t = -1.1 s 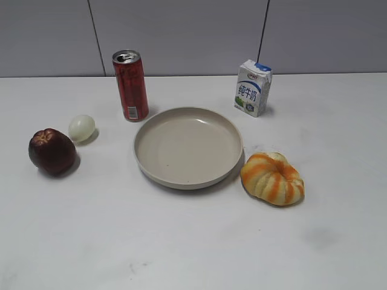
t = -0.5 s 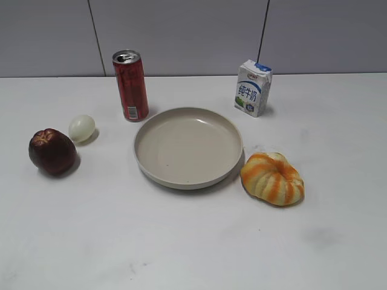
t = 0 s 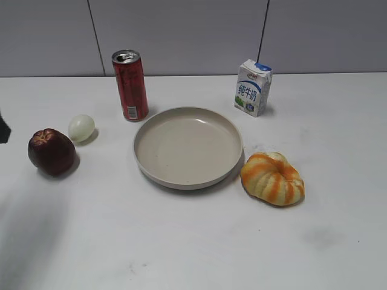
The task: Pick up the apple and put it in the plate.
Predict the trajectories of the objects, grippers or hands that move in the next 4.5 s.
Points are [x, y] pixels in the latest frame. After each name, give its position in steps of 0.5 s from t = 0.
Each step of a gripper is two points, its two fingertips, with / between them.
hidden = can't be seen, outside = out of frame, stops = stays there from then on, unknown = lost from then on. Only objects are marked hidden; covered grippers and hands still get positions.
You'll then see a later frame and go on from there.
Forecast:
dark red apple: [52, 152] [52, 151] [80, 135] [169, 128] [172, 143] stops
robot's left gripper: outside [27, 136]/[62, 146] [52, 120]/[77, 129] [152, 126]/[172, 140] [148, 96]/[175, 112] outside outside stops

